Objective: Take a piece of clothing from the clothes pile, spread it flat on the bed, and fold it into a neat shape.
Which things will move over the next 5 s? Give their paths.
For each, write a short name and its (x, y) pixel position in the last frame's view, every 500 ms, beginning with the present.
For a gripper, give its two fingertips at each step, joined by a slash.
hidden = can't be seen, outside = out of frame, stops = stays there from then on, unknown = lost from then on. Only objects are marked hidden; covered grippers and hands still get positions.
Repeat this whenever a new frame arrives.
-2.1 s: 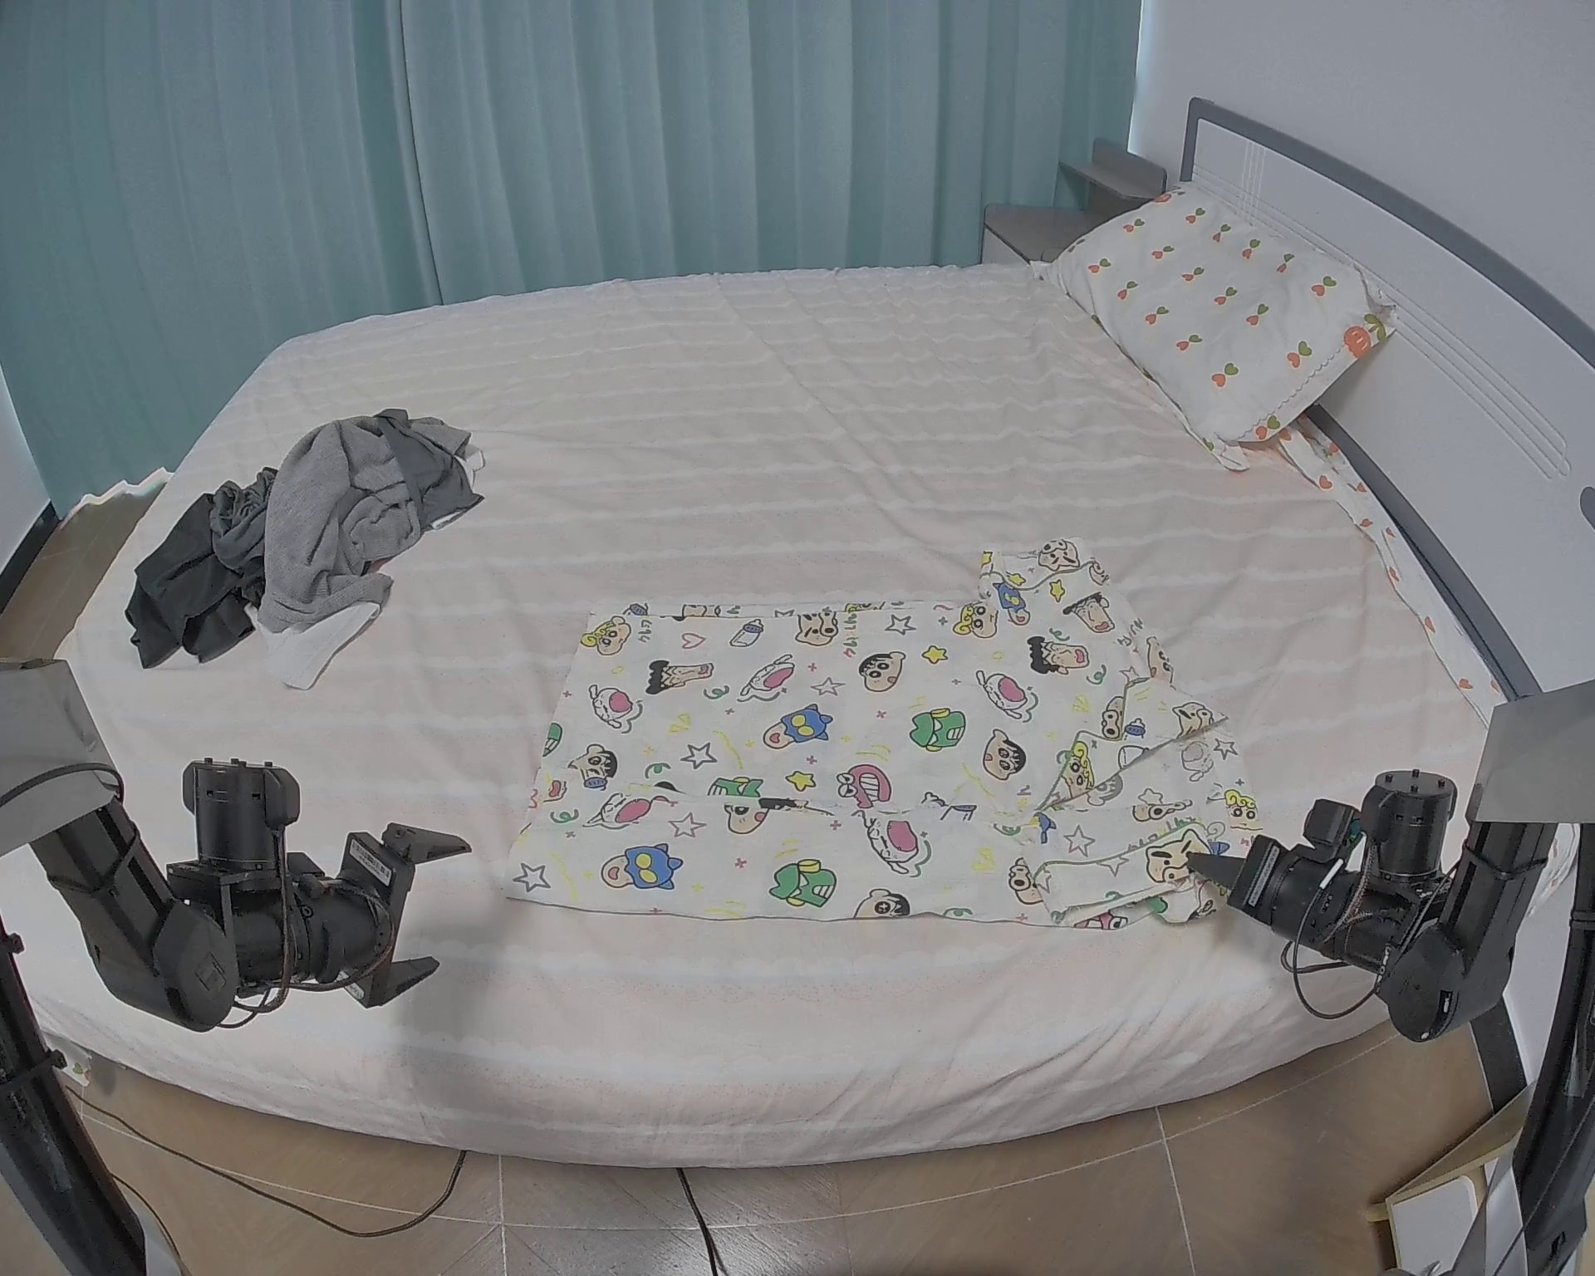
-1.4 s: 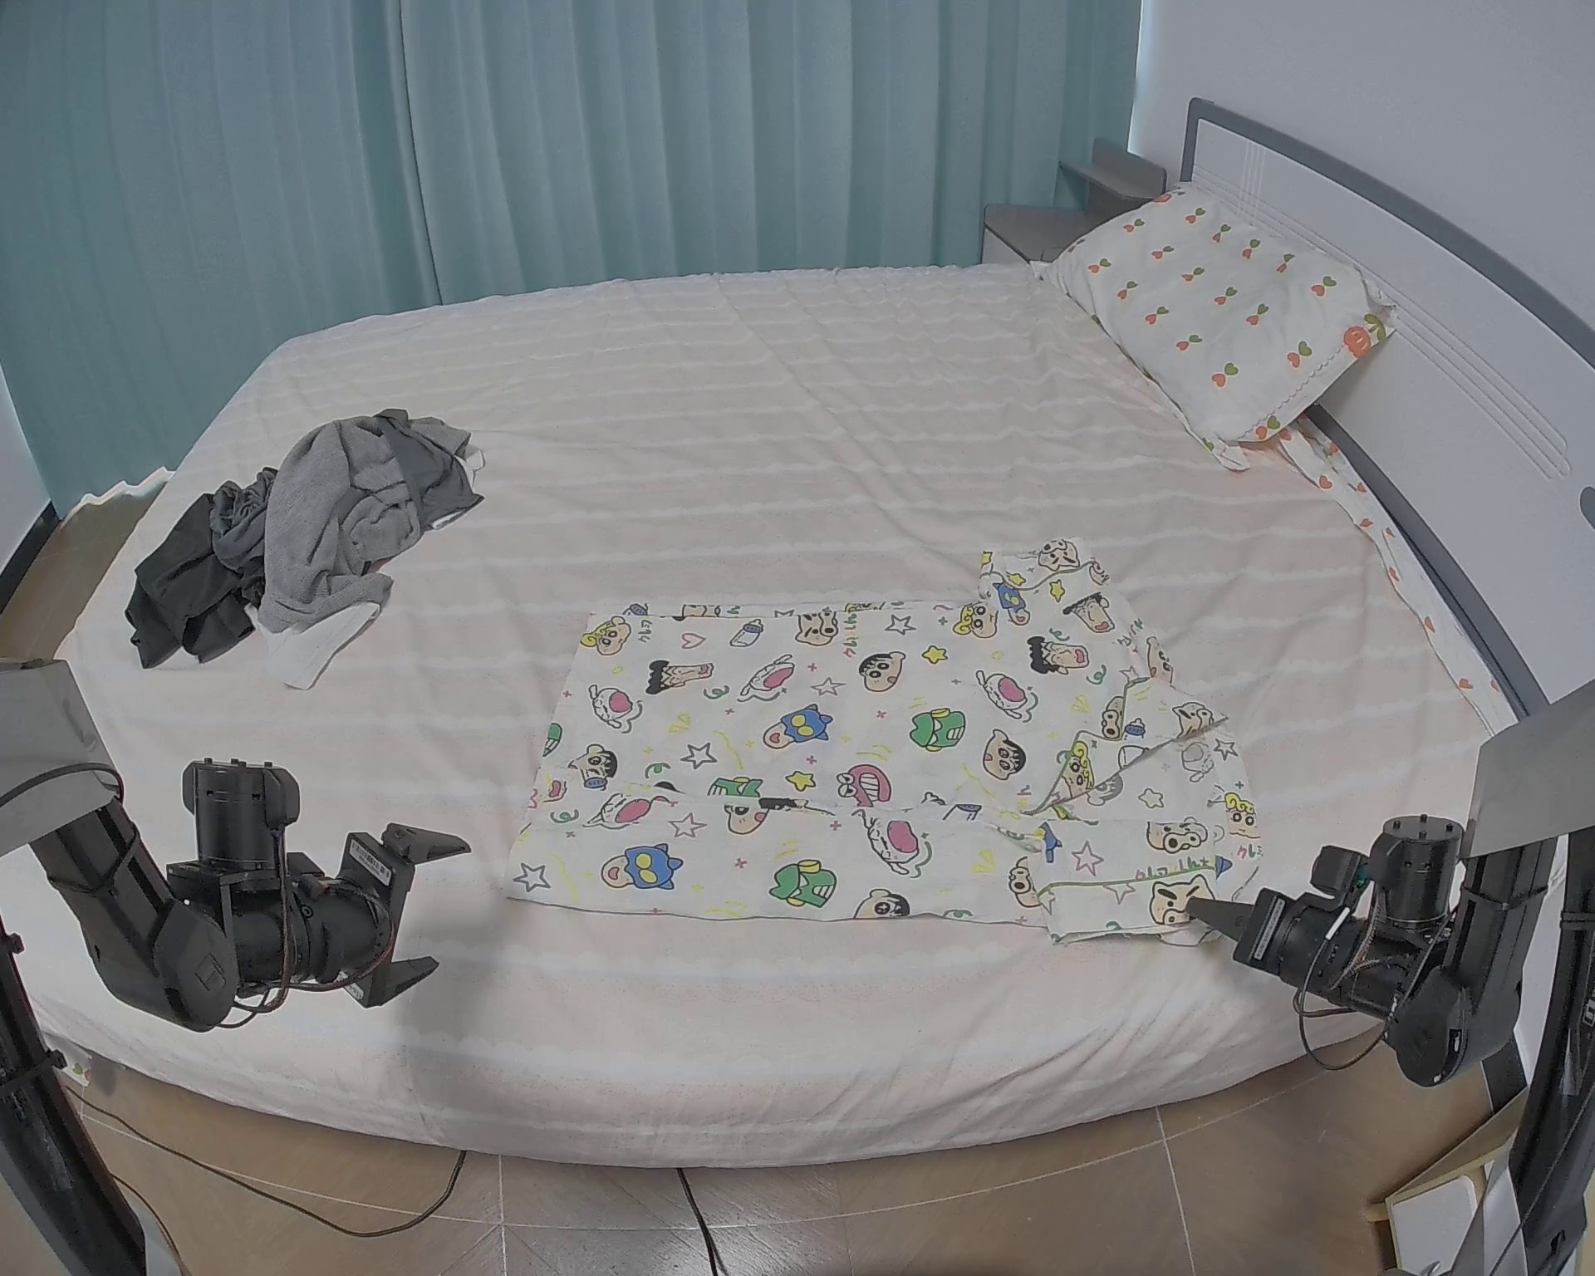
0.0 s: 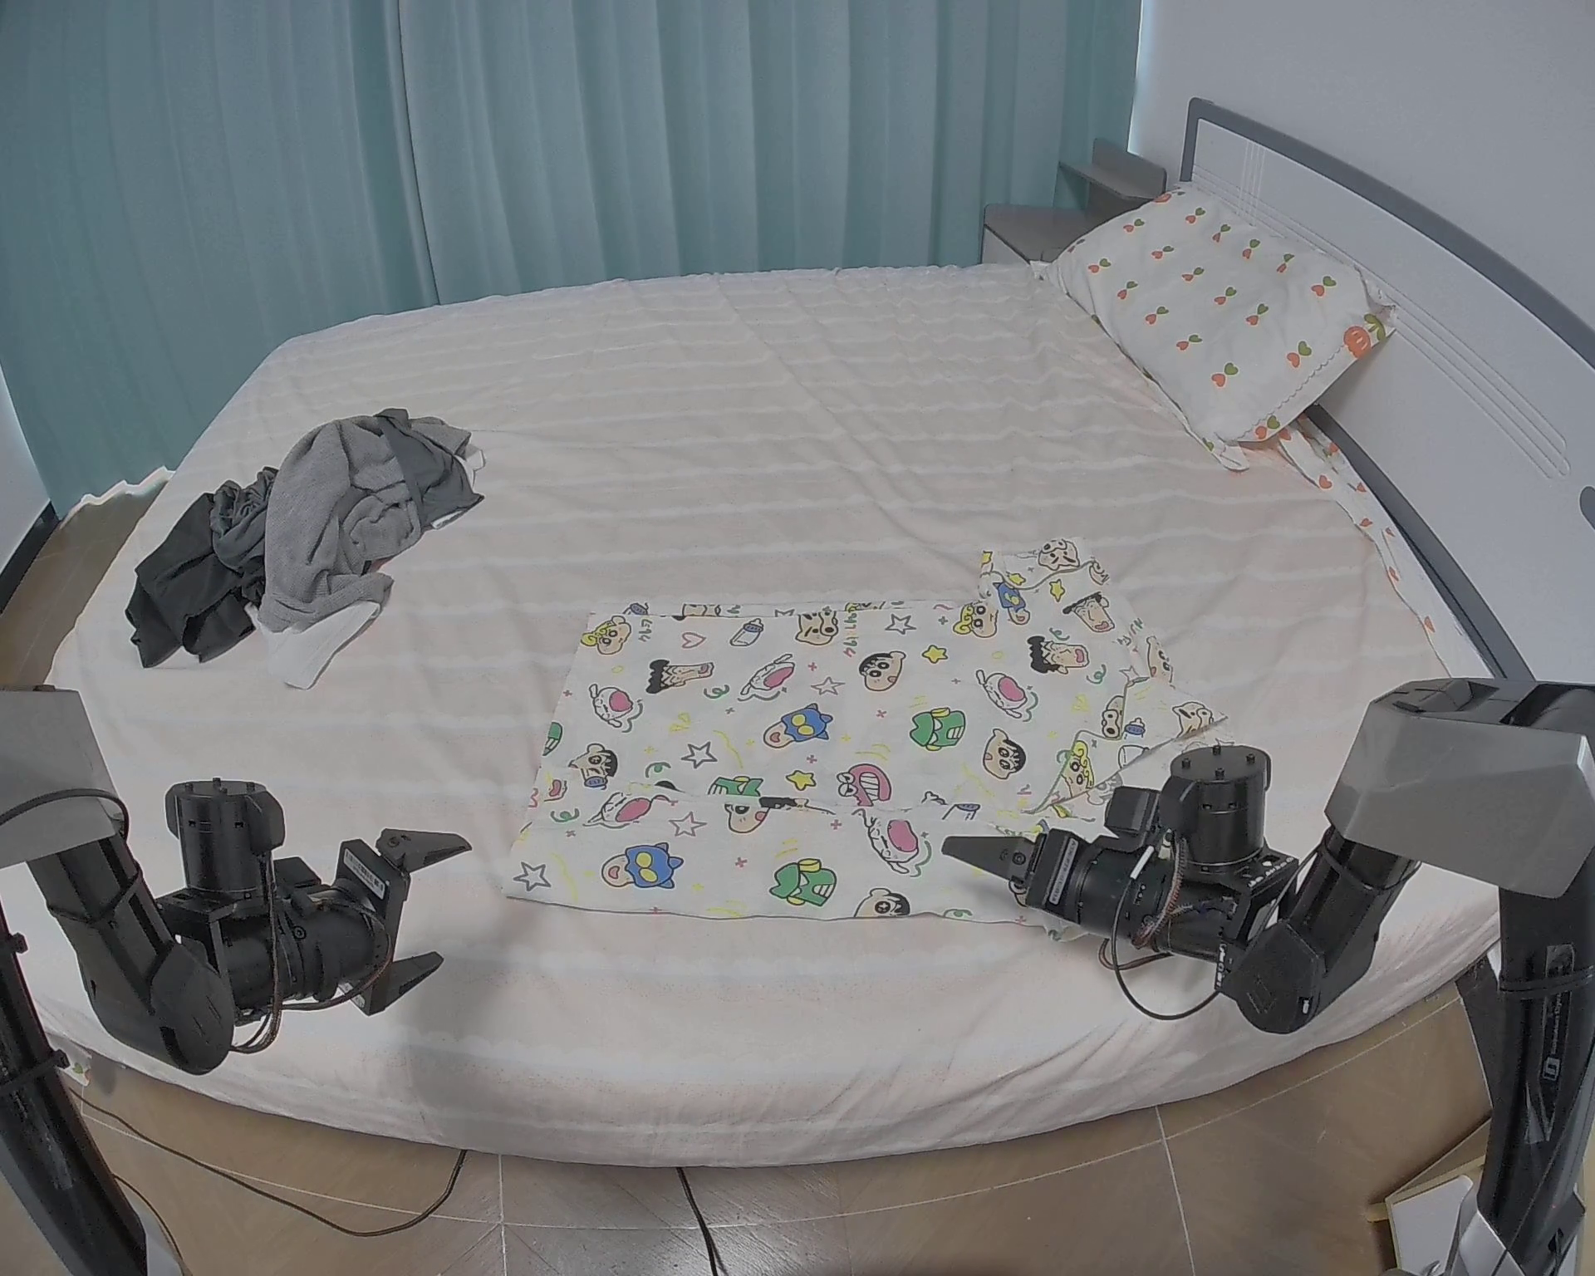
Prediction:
white cartoon-print shirt: (892, 760) (892, 760) (892, 774) (894, 826) (897, 870) (899, 885) (870, 907) (832, 932) (810, 949) stops
robot's left gripper: (438, 956)/(463, 848) (439, 958)/(465, 851) (446, 957)/(479, 855) (457, 961)/(496, 860) (455, 960)/(493, 857) (466, 961)/(504, 859) (457, 949)/(495, 846) (454, 928)/(488, 820) (429, 843)/(502, 774) (422, 793)/(517, 771) (460, 798)/(549, 771)
robot's right gripper: (948, 838)/(1018, 873) (960, 775)/(1025, 820) (1055, 732)/(1107, 801) (1157, 740)/(1201, 797) (1159, 747)/(1202, 804) (1162, 743)/(1205, 800) (1160, 747)/(1203, 804) (1155, 755)/(1201, 810) (1153, 761)/(1199, 815) (1122, 833)/(1180, 868) (1082, 908)/(1148, 931)

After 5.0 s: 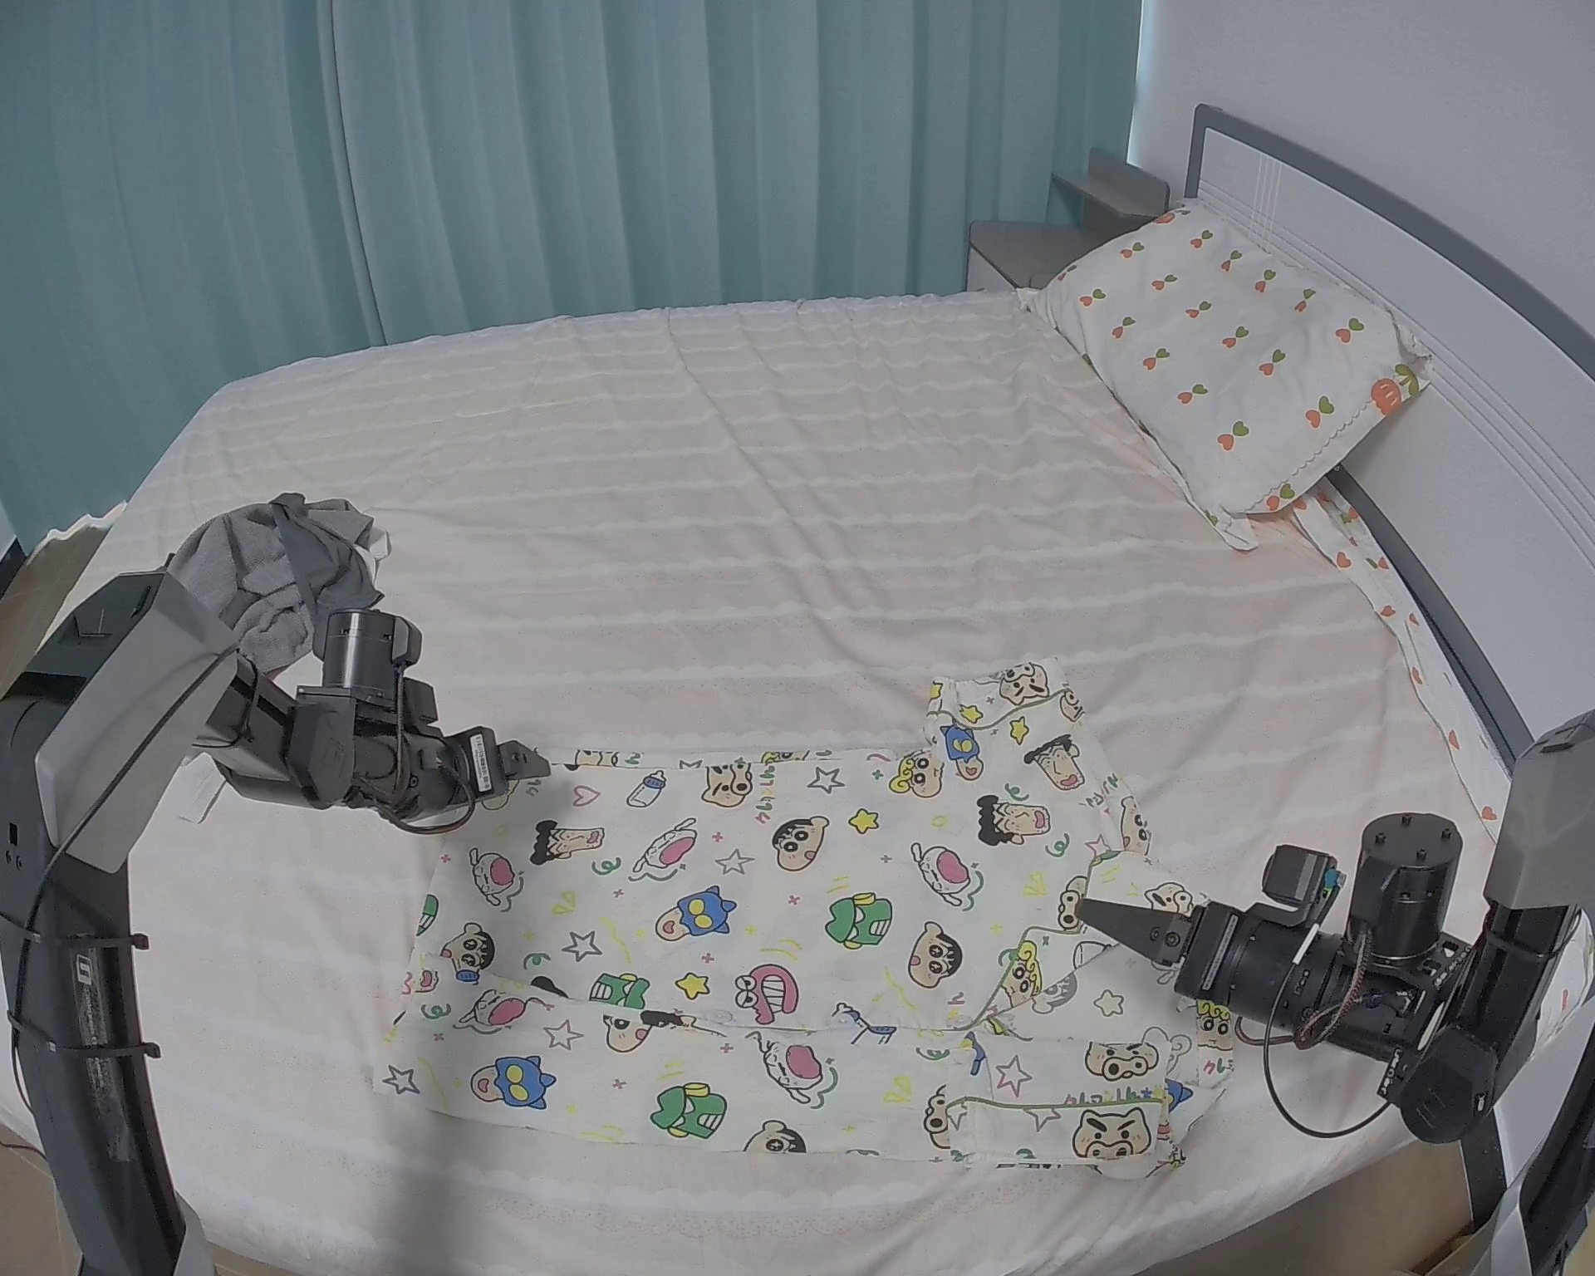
robot's left gripper: (460, 798)/(549, 771) (477, 800)/(565, 772) (509, 793)/(513, 792) (495, 772)/(499, 771) (484, 751)/(488, 749) (473, 731)/(477, 729) (469, 737)/(474, 735) (470, 739)/(474, 737) (466, 730)/(471, 728) (461, 714)/(466, 712) (467, 712)/(472, 710)
robot's right gripper: (1082, 908)/(1148, 931) (1084, 909)/(1150, 931) (1110, 874)/(1172, 902) (1146, 760)/(1210, 799) (1109, 664)/(1170, 704) (1064, 695)/(1128, 722) (1022, 708)/(1089, 731) (1045, 721)/(1049, 723) (1066, 688)/(1068, 690) (1072, 684)/(1075, 685) (1043, 695)/(1099, 723)

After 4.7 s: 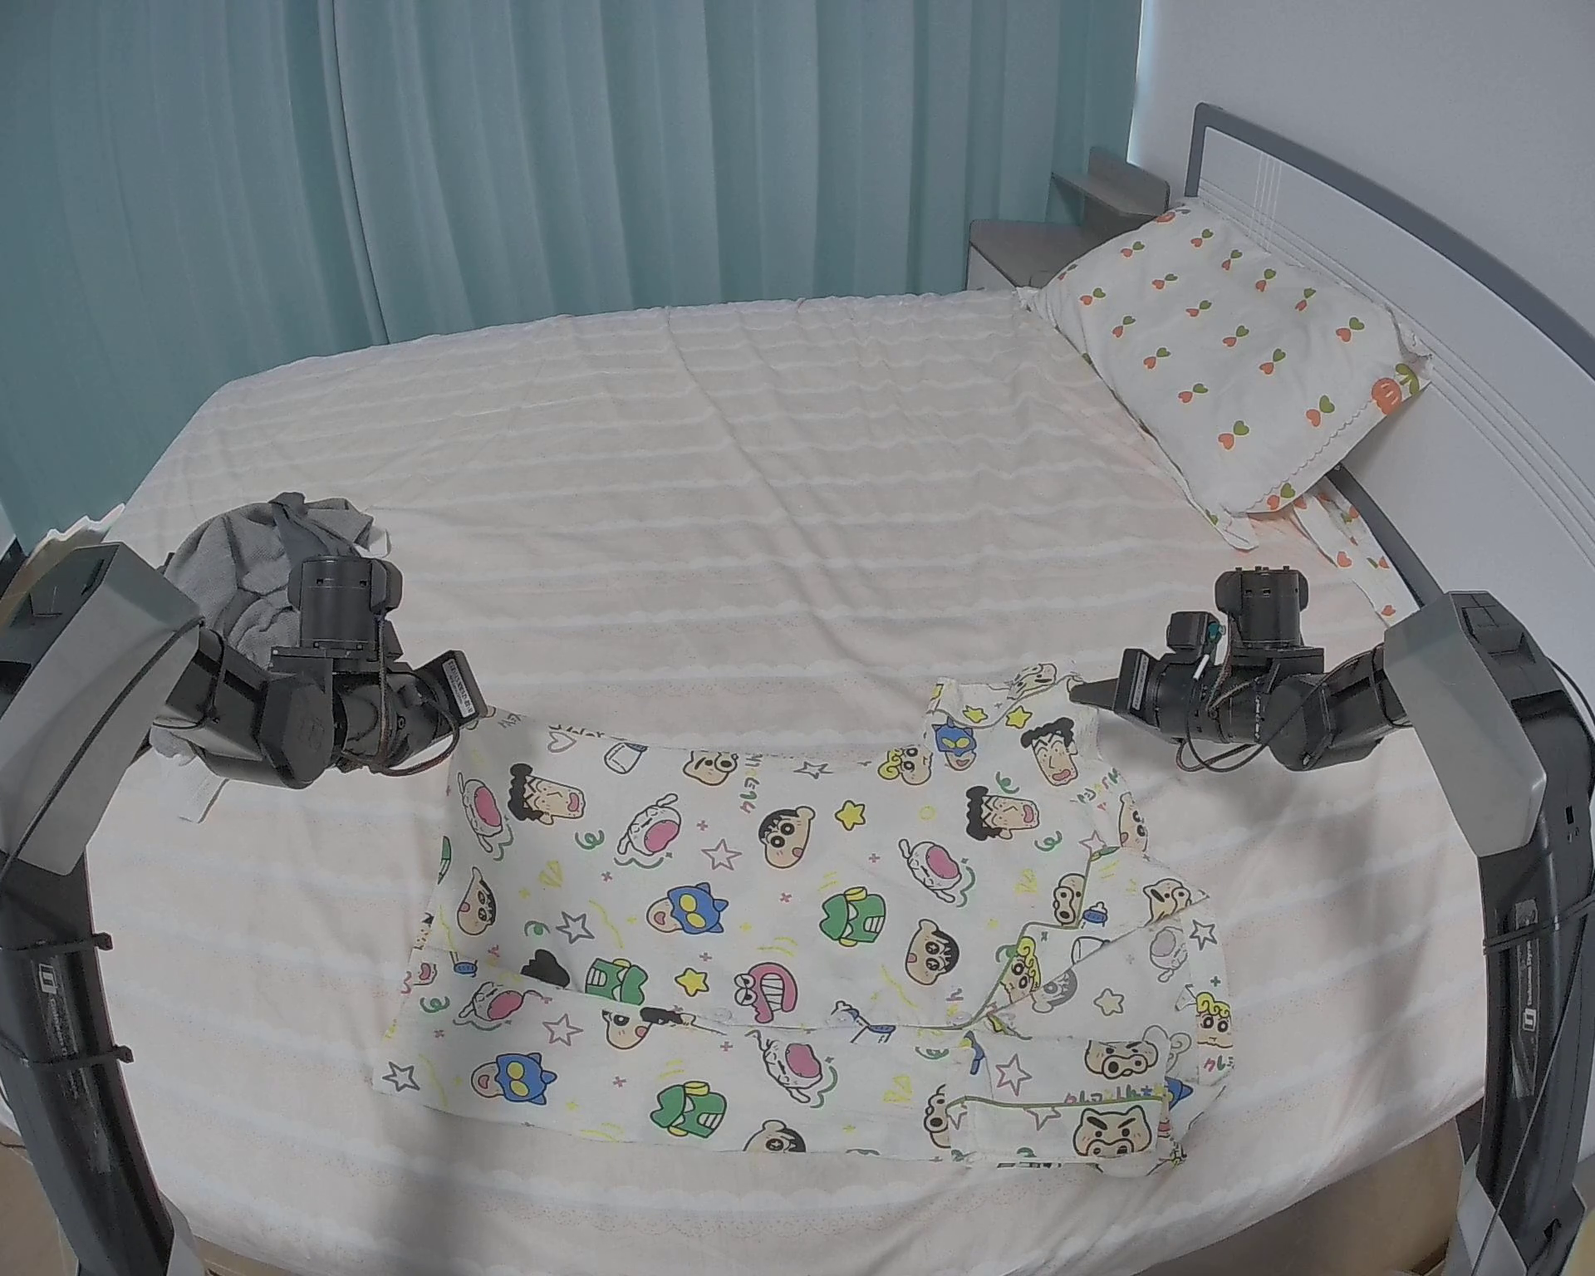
white cartoon-print shirt: (805, 942) (805, 942) (805, 942) (805, 946) (805, 949) (805, 955) (806, 967) (807, 979) (807, 989) stops
robot's left gripper: (463, 712)/(467, 710) (471, 713)/(475, 711) (474, 717)/(478, 714) (472, 719)/(477, 716) (465, 710)/(469, 708) (458, 734)/(462, 732) (447, 784)/(452, 782) (438, 836)/(443, 835) (432, 858)/(437, 857) (426, 899)/(431, 898) (424, 925)/(429, 925)
robot's right gripper: (1072, 696)/(1077, 699) (1033, 704)/(1092, 732) (987, 724)/(1030, 741) (1034, 726)/(1036, 727) (1060, 720)/(1062, 721) (1077, 769)/(1079, 770) (1091, 849)/(1093, 849) (1092, 903)/(1094, 903) (1096, 921)/(1098, 921) (1103, 951)/(1105, 950) (1112, 977)/(1113, 976)

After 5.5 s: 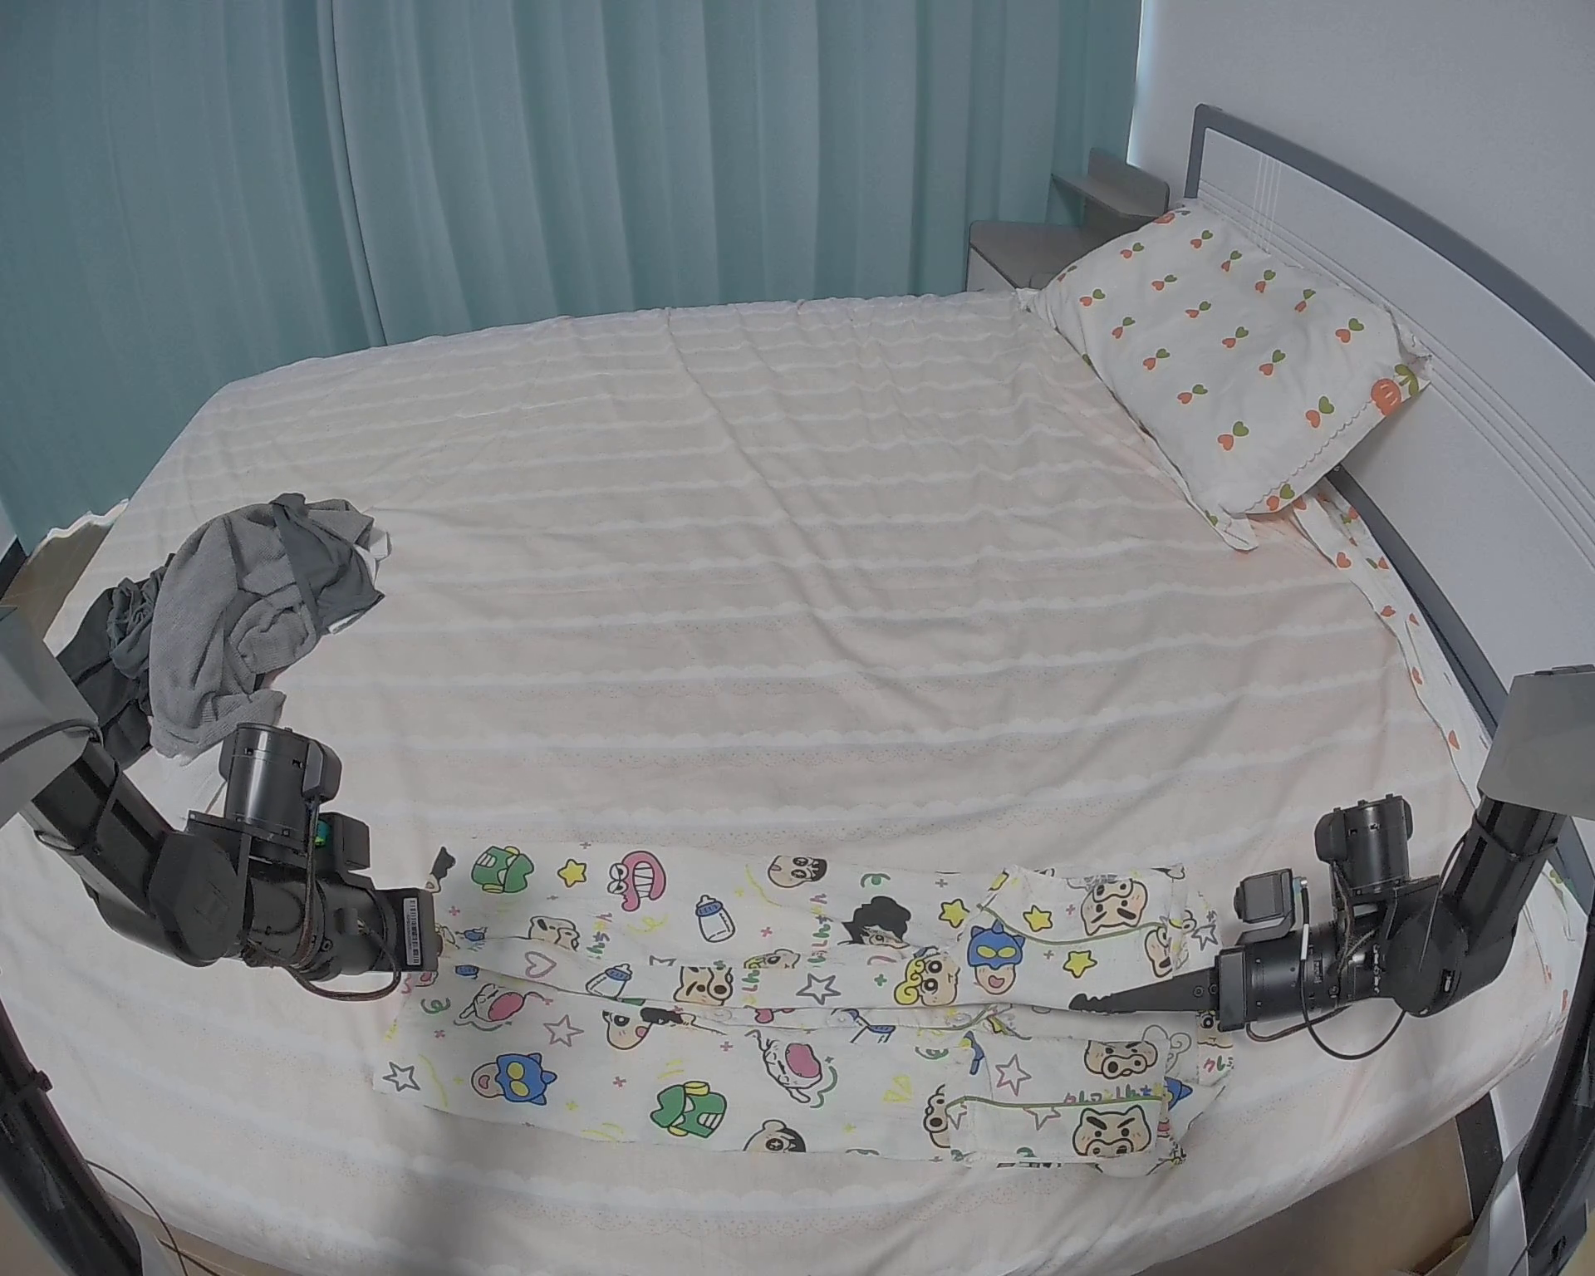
robot's left gripper: (434, 944)/(439, 944) (435, 964)/(440, 964) (420, 976)/(427, 975) (359, 967)/(459, 956) (322, 912)/(394, 843) (371, 948)/(440, 863) (386, 991)/(440, 908) (405, 1050)/(455, 973) (407, 1062)/(457, 986) stops
robot's right gripper: (1112, 1002)/(1114, 1002) (1113, 1018)/(1115, 1018) (1113, 1021)/(1114, 1021) (1122, 1016)/(1123, 1016) (1207, 979)/(1208, 978) (1252, 955)/(1252, 955) (1157, 882)/(1196, 894) (1080, 884)/(1135, 894) (1104, 888)/(1109, 888) (1100, 862)/(1103, 862) (1087, 866)/(1092, 866)

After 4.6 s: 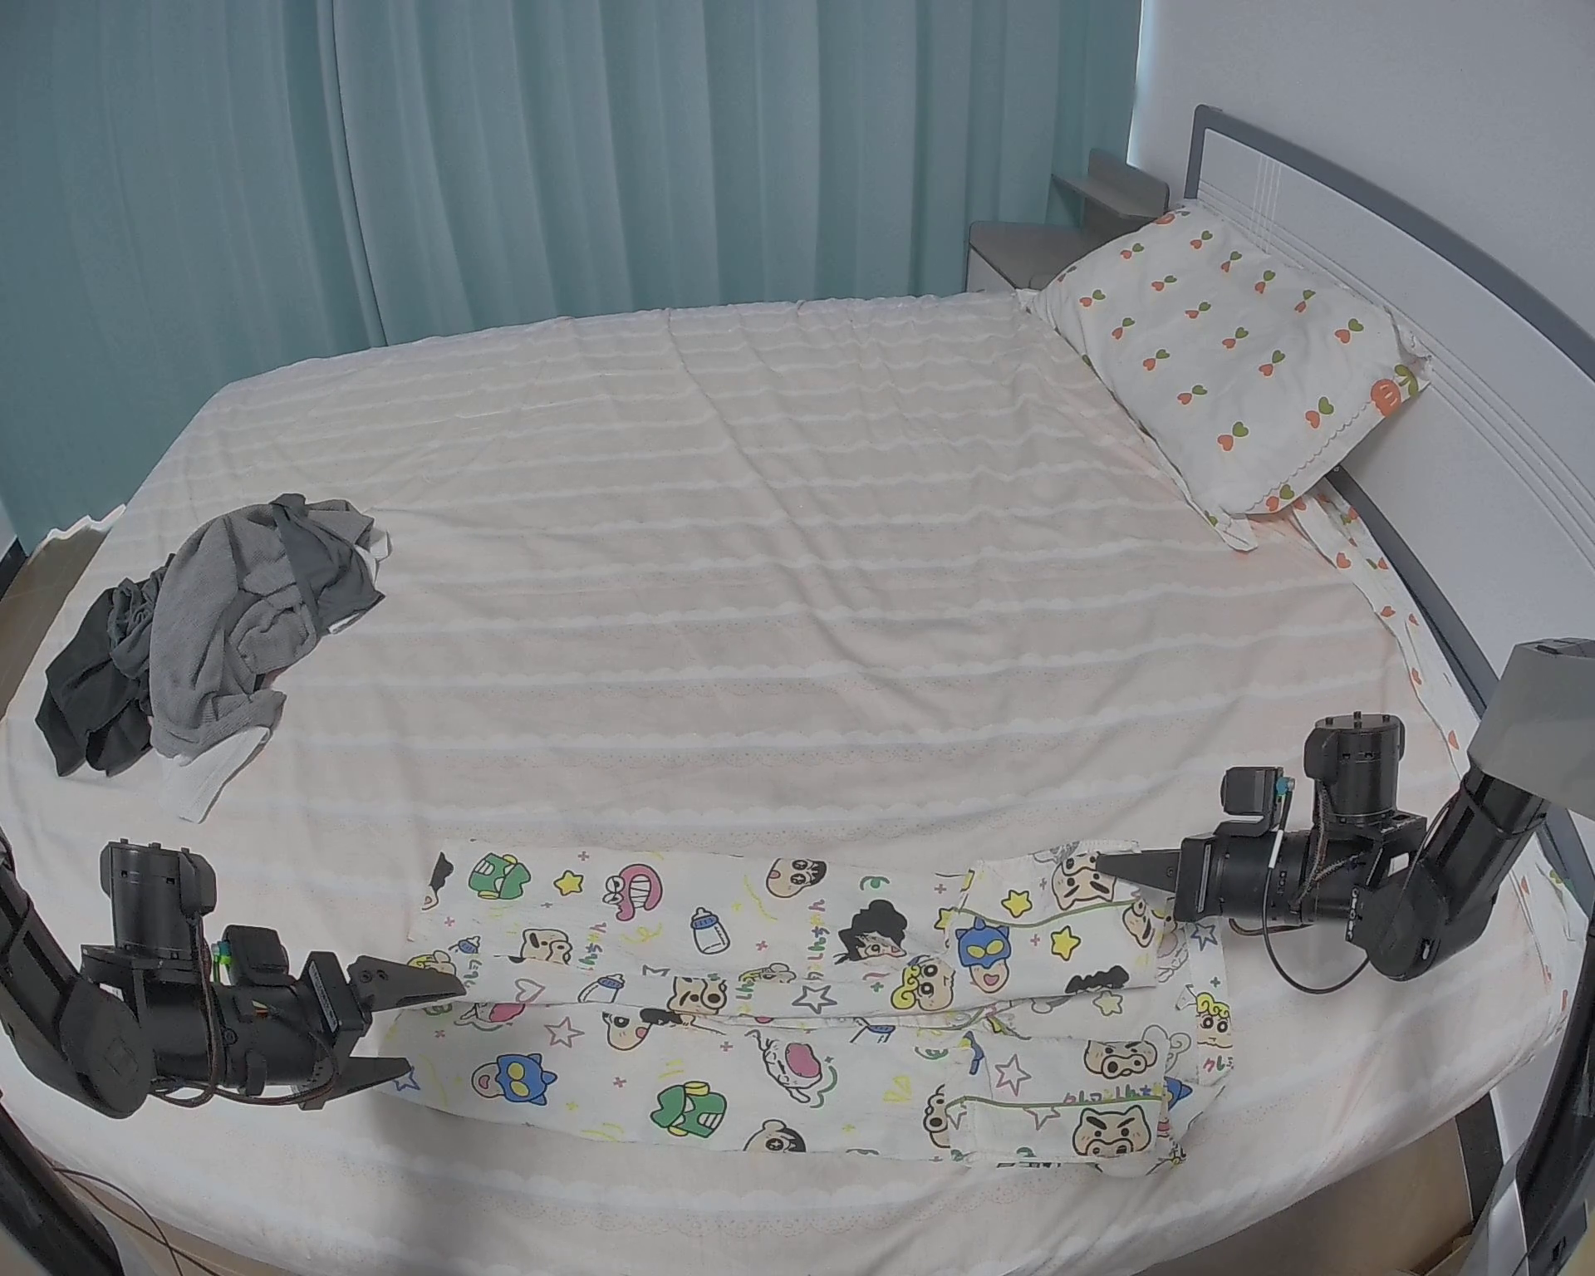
white cartoon-print shirt: (812, 1004) (812, 1004) (812, 1004) (812, 1004) (812, 1004) (816, 1004) (849, 1003) (923, 1003) (935, 1012) stops
robot's left gripper: (407, 1065)/(457, 988) (407, 1067)/(458, 991) (407, 1051)/(459, 979) (408, 1052)/(461, 981) (412, 1053)/(463, 983) (415, 1056)/(466, 986) (415, 1058)/(466, 988) (404, 1033)/(462, 966) (492, 980)/(574, 911) (525, 995)/(615, 939) (546, 982)/(633, 919)
robot's right gripper: (1097, 862)/(1099, 861) (1085, 868)/(1103, 866) (1112, 825)/(1169, 828) (1016, 882)/(1076, 888) (1030, 921)/(1090, 930) (1124, 910)/(1167, 934) (1153, 915)/(1191, 937) (1145, 922)/(1184, 941) (1141, 934)/(1180, 951) (1133, 947)/(1175, 964) (1130, 955)/(1172, 972)

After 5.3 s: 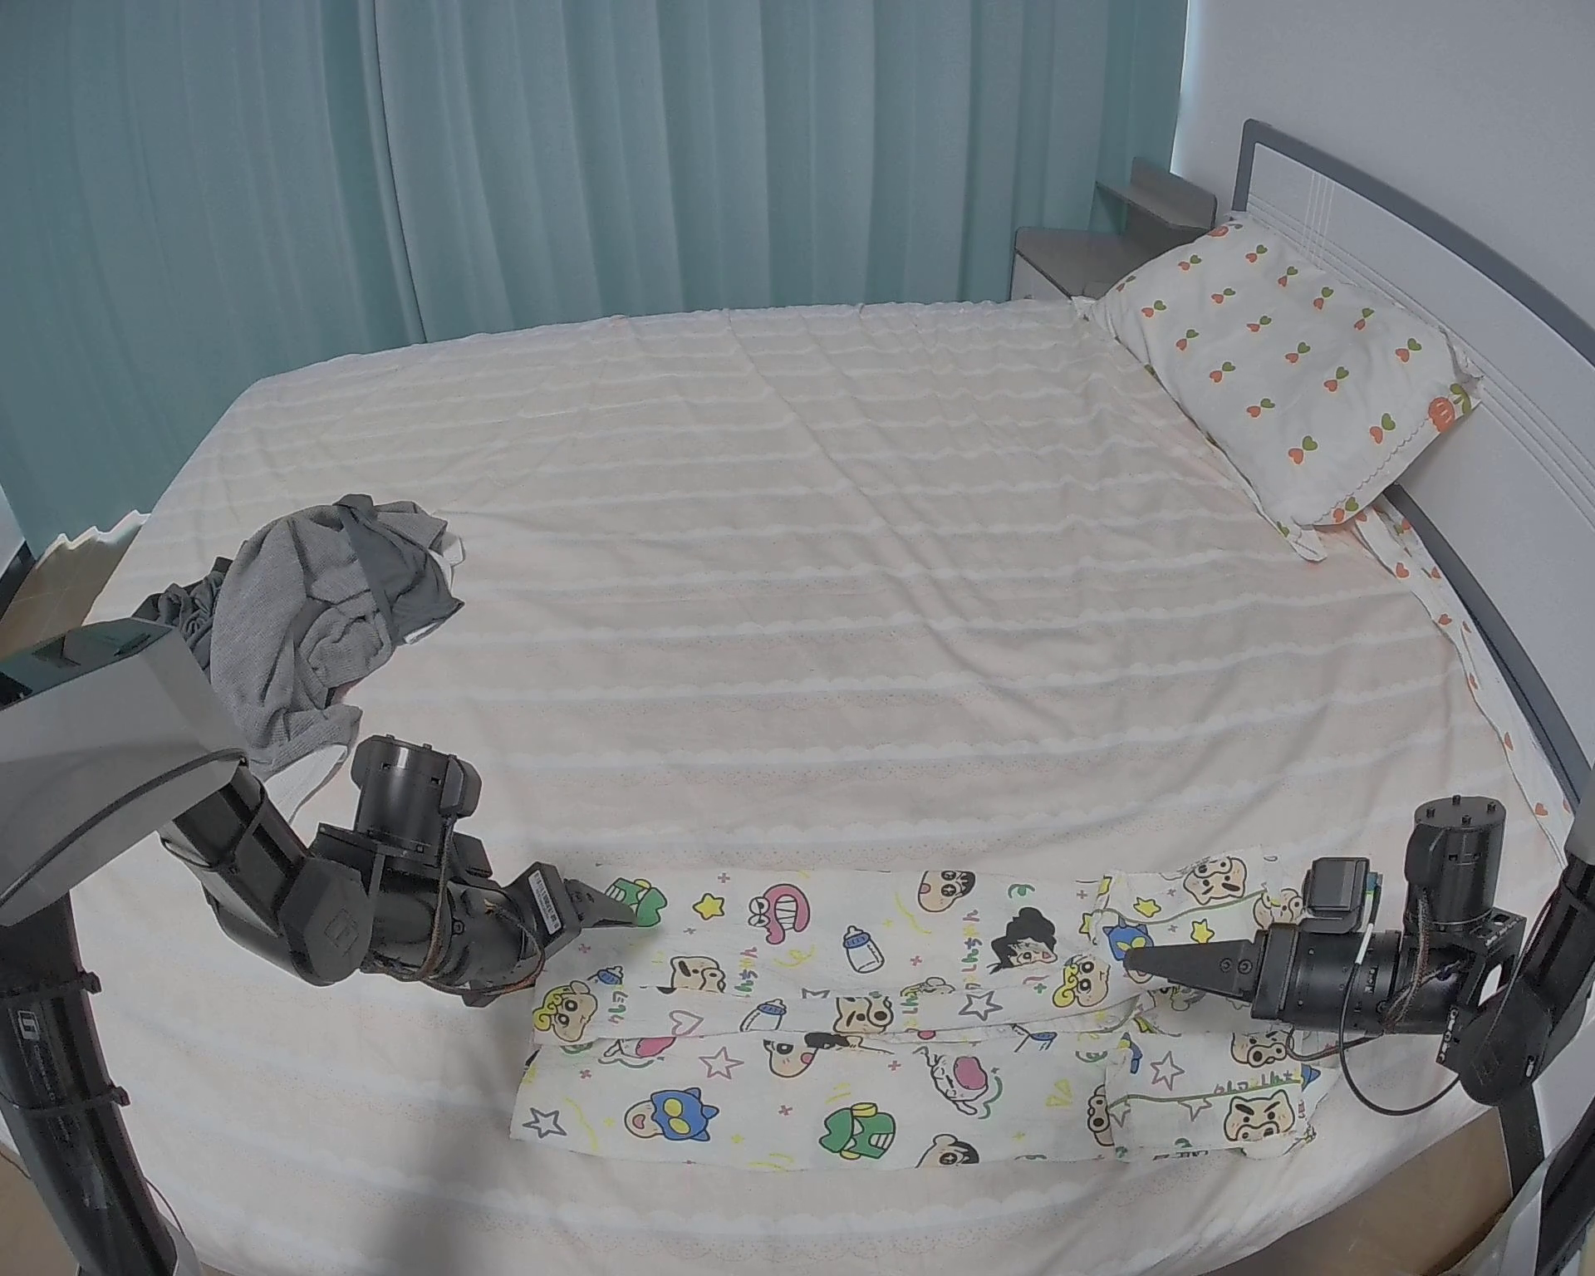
robot's left gripper: (567, 969)/(625, 926) (586, 939)/(590, 936) (595, 847)/(599, 844) (602, 808)/(606, 806) (595, 864)/(599, 862) (576, 922)/(579, 921) (530, 952)/(607, 923) (528, 924)/(607, 892) (551, 933)/(633, 904) (577, 936)/(626, 919) (596, 893)/(599, 891)

